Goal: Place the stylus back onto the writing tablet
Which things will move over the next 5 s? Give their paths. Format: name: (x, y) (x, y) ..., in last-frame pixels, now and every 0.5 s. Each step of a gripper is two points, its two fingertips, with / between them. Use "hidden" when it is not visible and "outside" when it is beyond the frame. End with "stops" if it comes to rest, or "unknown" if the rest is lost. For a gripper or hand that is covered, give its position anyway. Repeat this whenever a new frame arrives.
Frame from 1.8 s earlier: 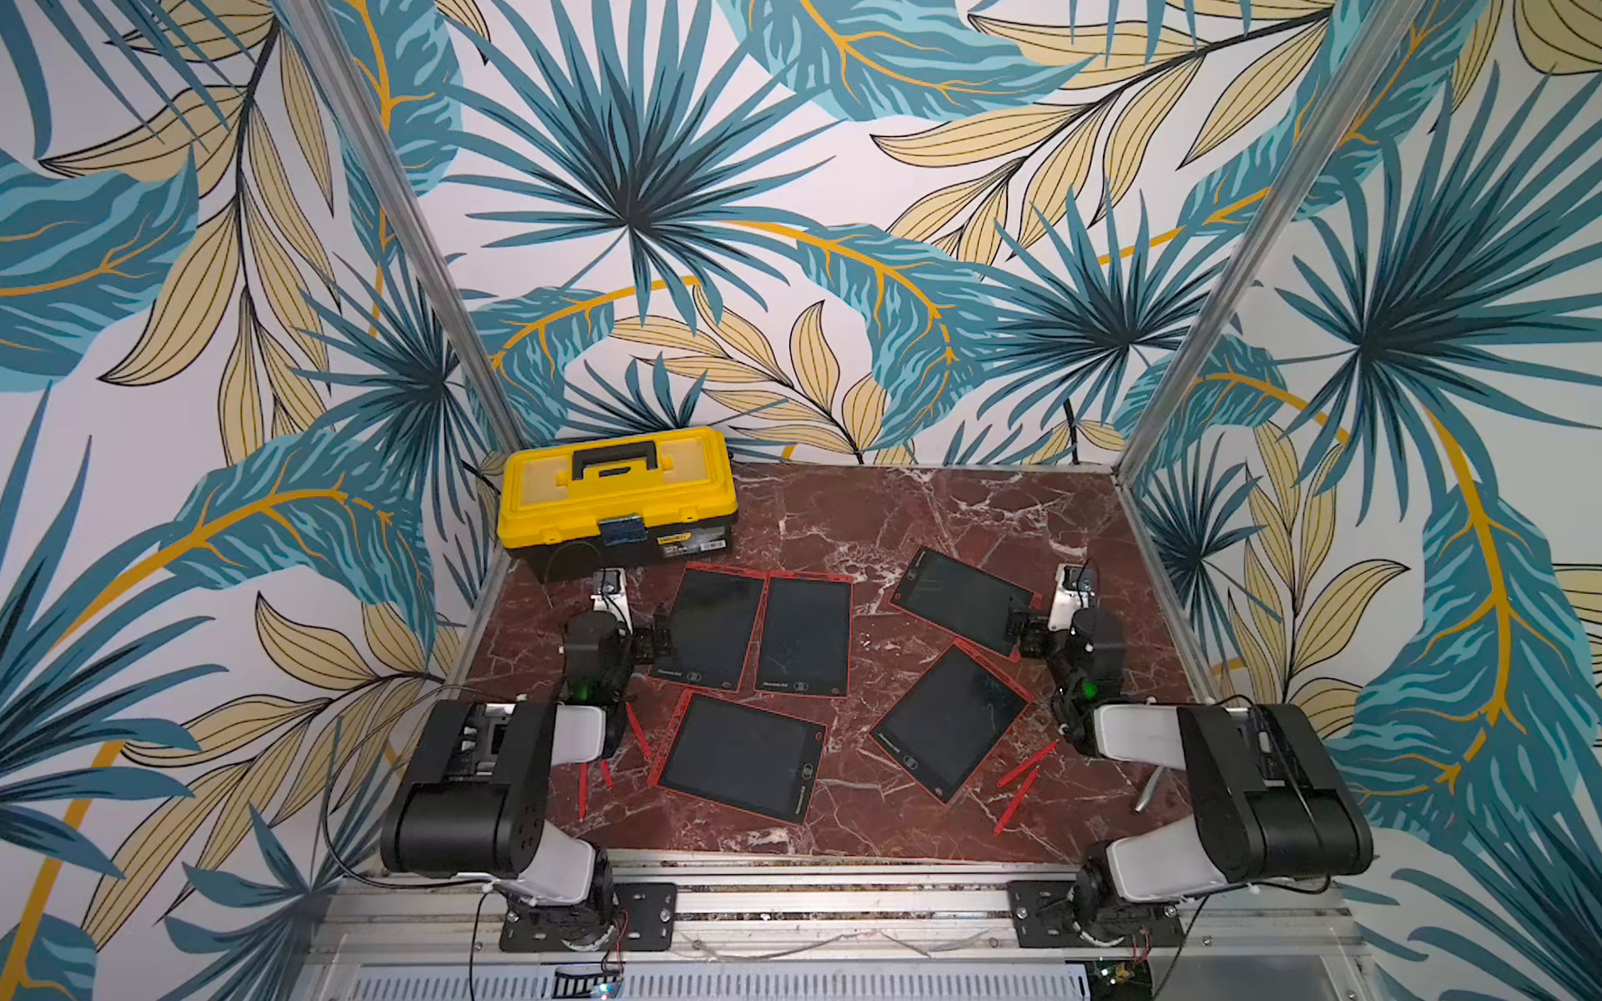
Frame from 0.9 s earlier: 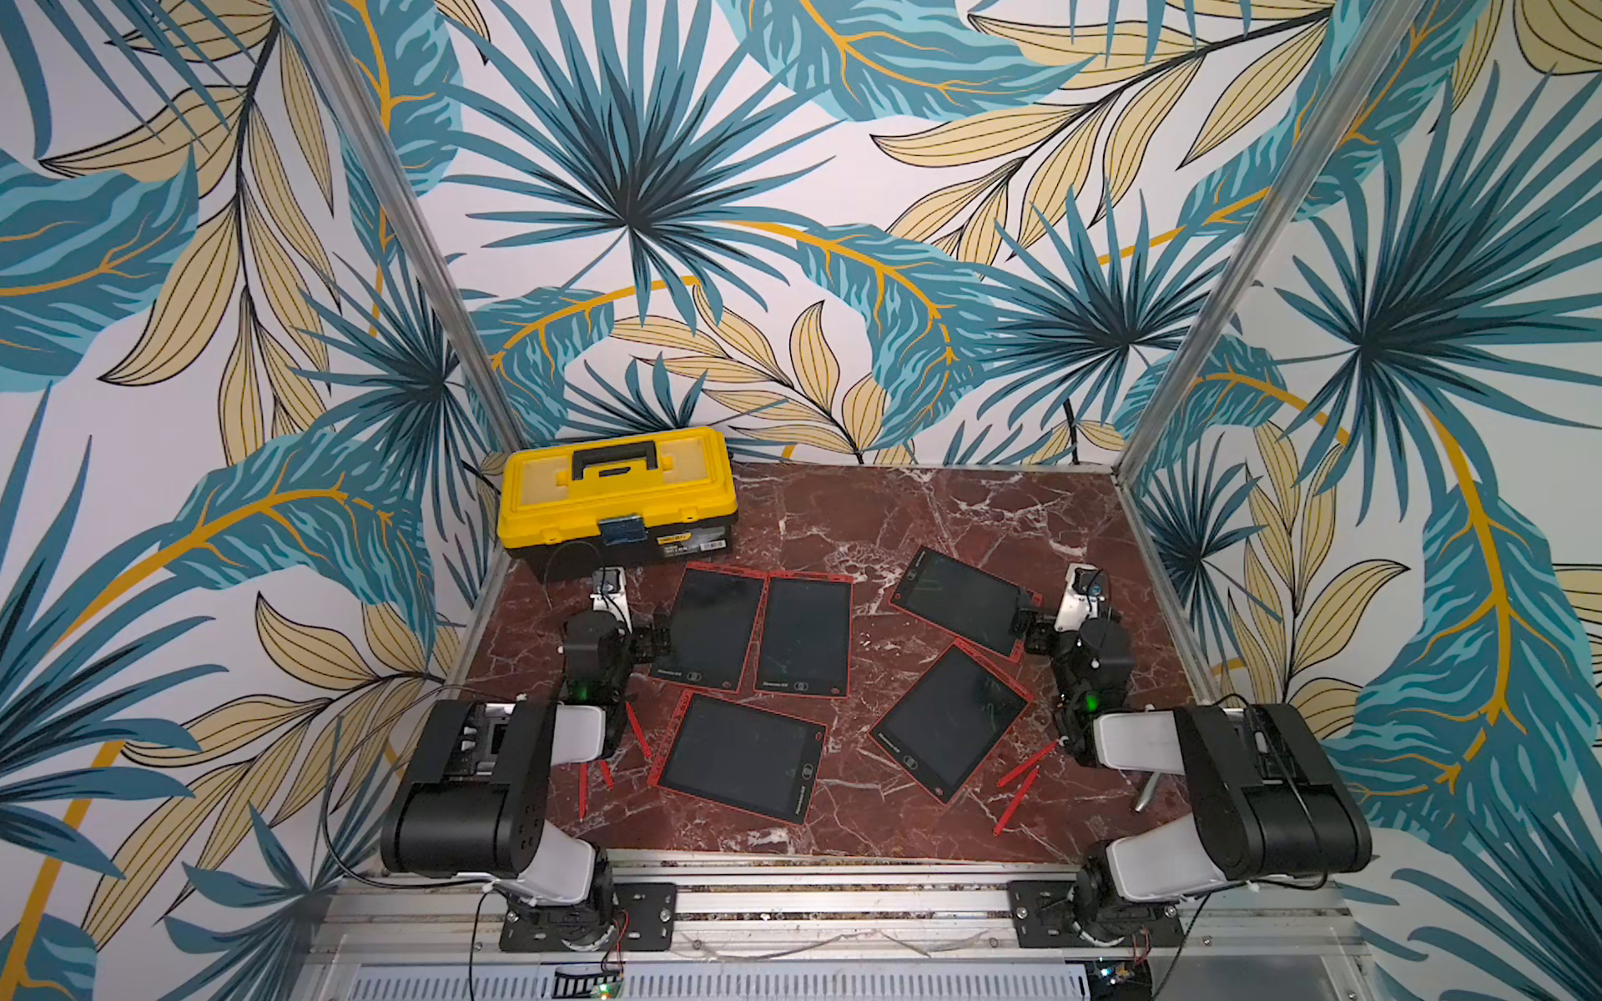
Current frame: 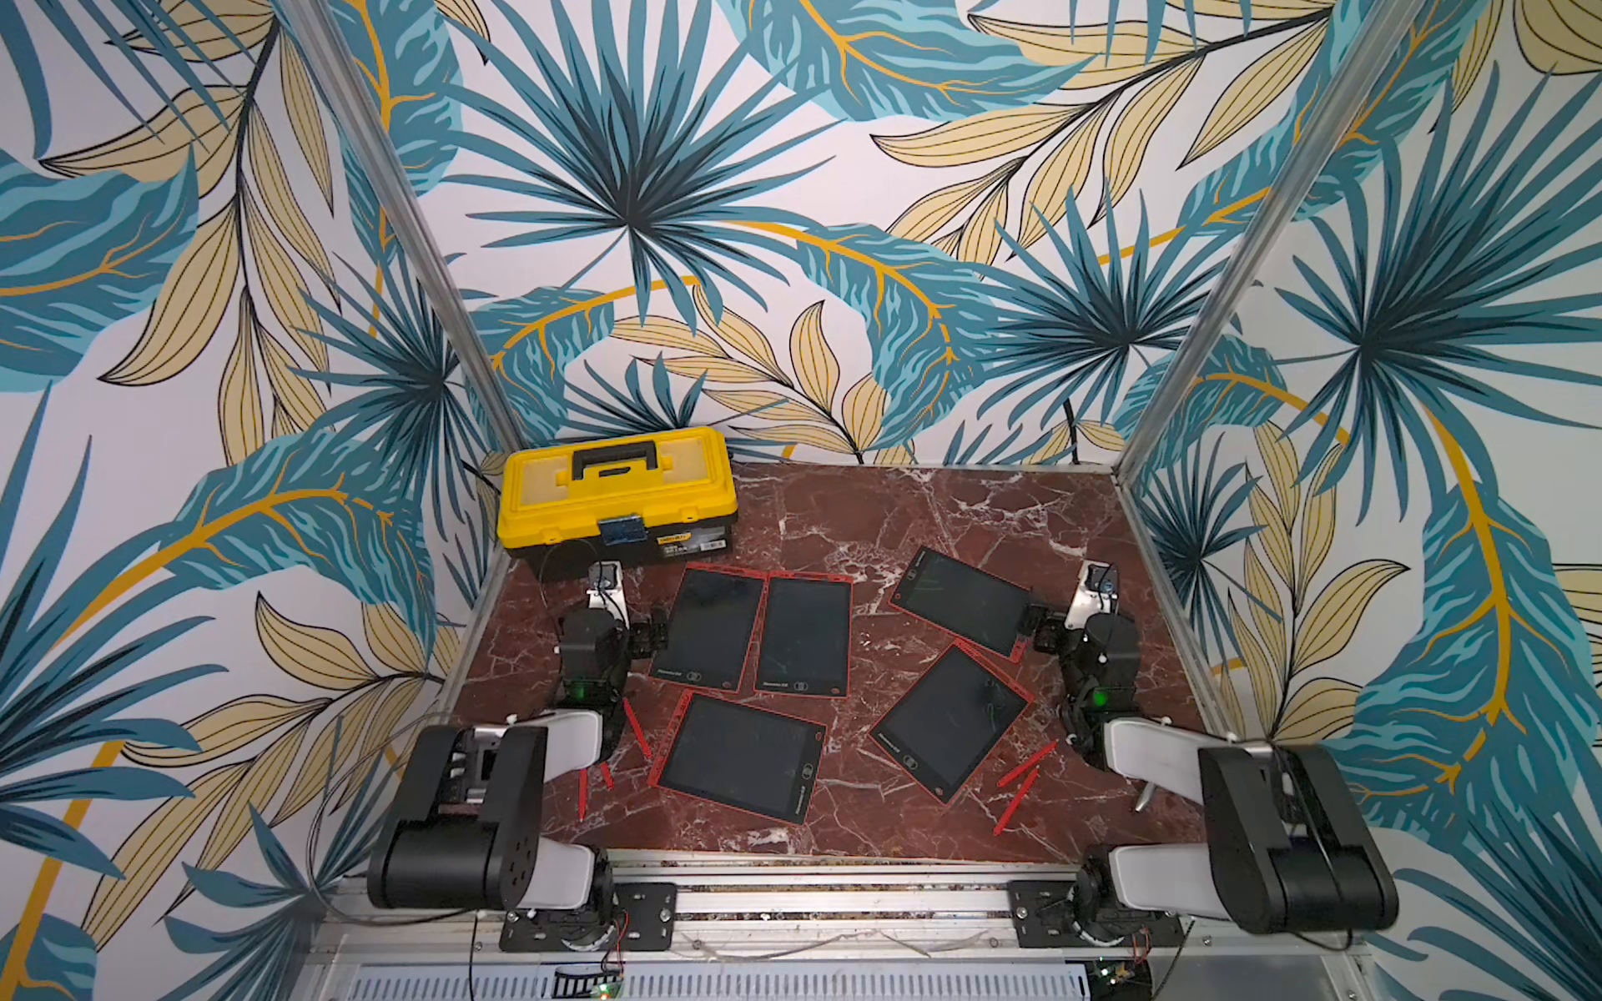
left gripper: (661, 641)/(663, 621) (706, 576)/(708, 551) (797, 602)/(815, 576) (866, 638)/(894, 611) (876, 656)/(904, 628) (876, 666)/(904, 641) stops
right gripper: (1031, 643)/(1029, 621) (1049, 608)/(1061, 576) (1046, 641)/(1061, 608) (1046, 671)/(1061, 641) (1046, 693)/(1061, 663) (1051, 723)/(1069, 698) (1044, 736)/(1064, 738) (1036, 736)/(1059, 753) stops

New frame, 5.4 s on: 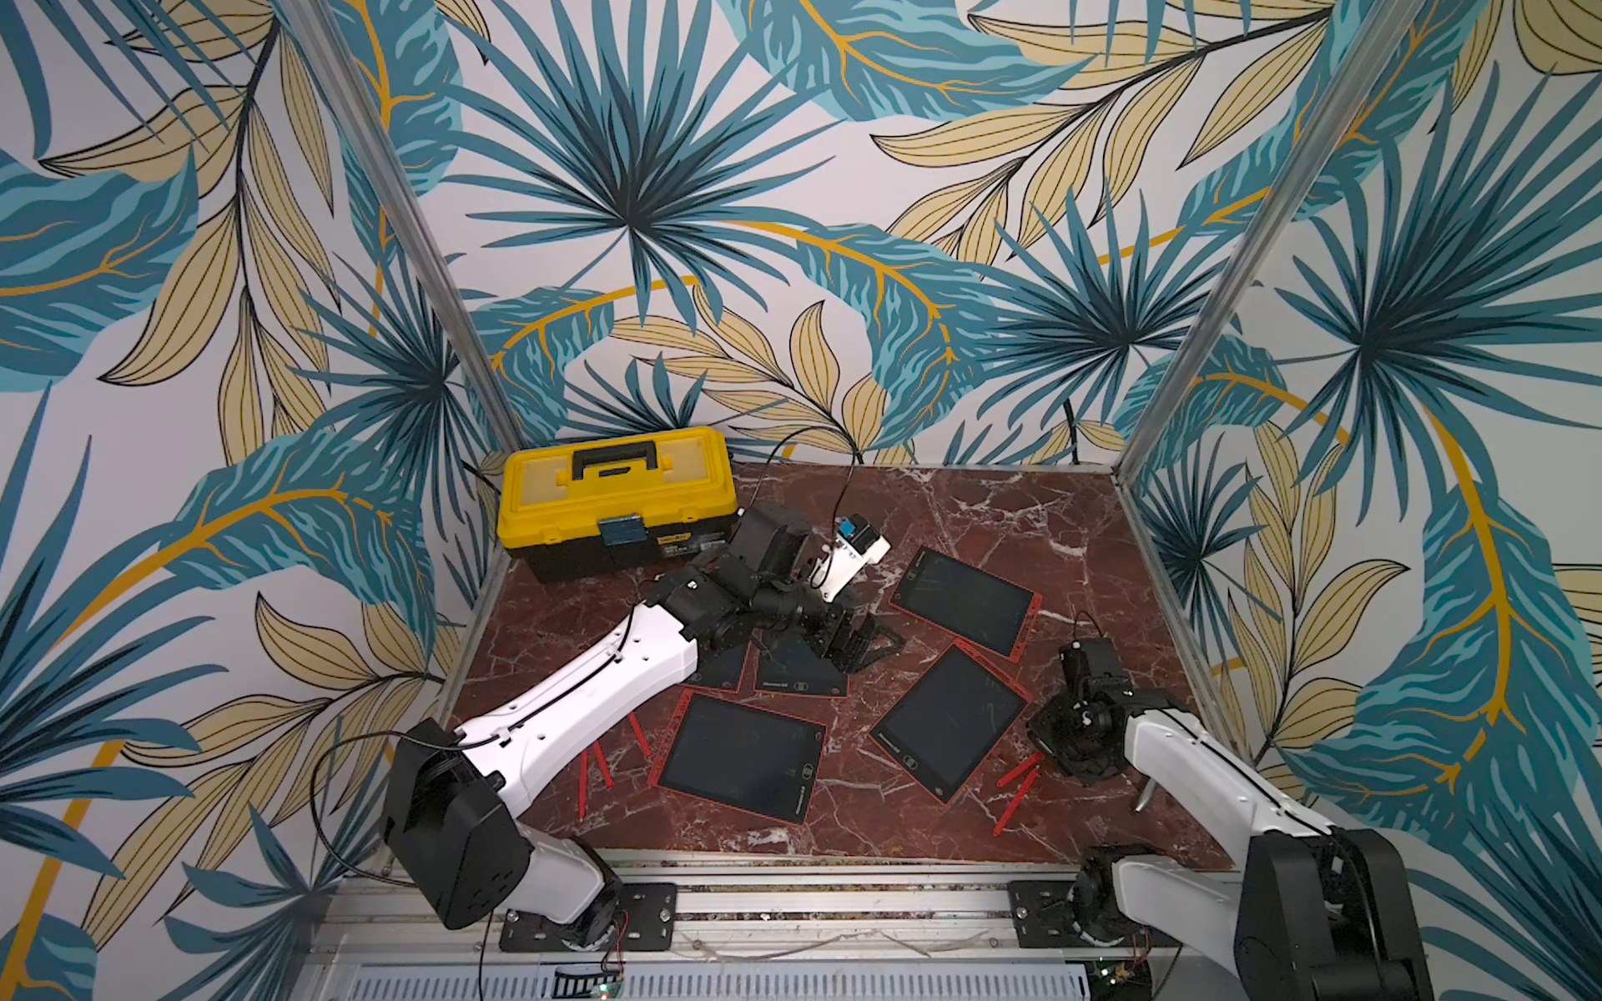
right gripper: (1034, 743)/(1054, 761) (1034, 743)/(1054, 761) (1034, 743)/(1052, 759) (1037, 746)/(1048, 755) (1038, 747)/(1046, 752) (1037, 744)/(1044, 749) (1034, 744)/(1042, 749) (1031, 745)/(1039, 750) (1030, 742)/(1038, 747) (1026, 734)/(1036, 739) (1023, 725)/(1033, 730)

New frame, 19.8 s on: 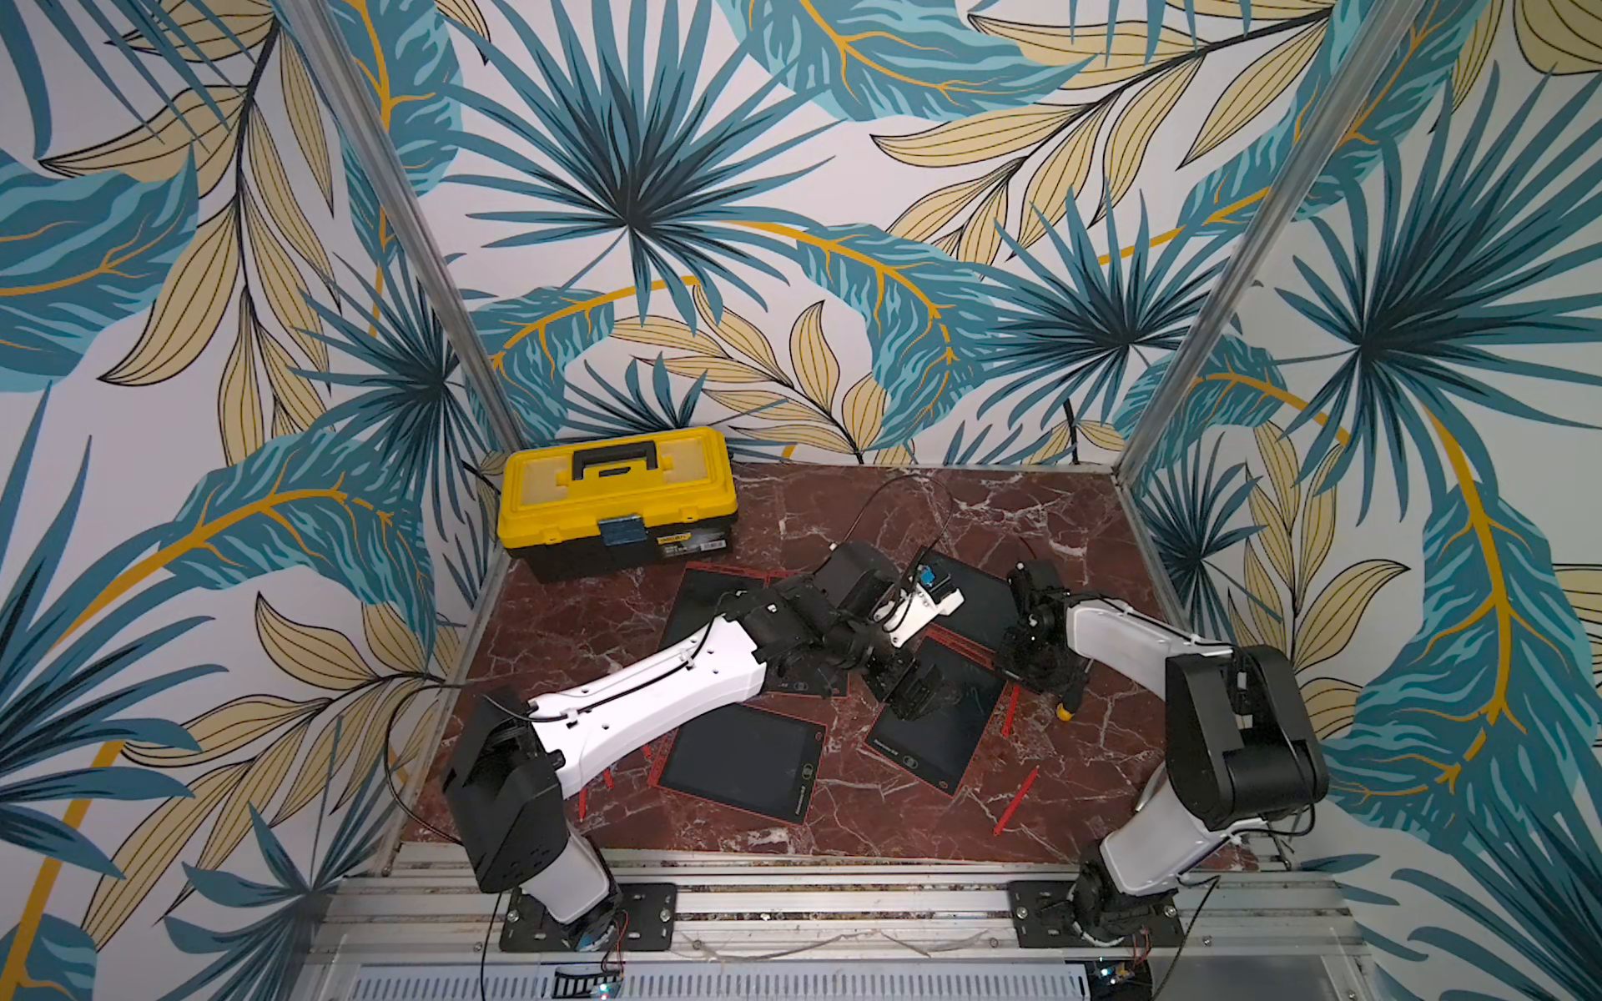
left gripper: (916, 716)/(944, 686) (916, 716)/(944, 686) (916, 716)/(944, 686) (917, 717)/(945, 686) (923, 721)/(950, 687) (942, 736)/(965, 696) (944, 757)/(967, 718) (931, 764)/(957, 730) (918, 766)/(948, 736) stops

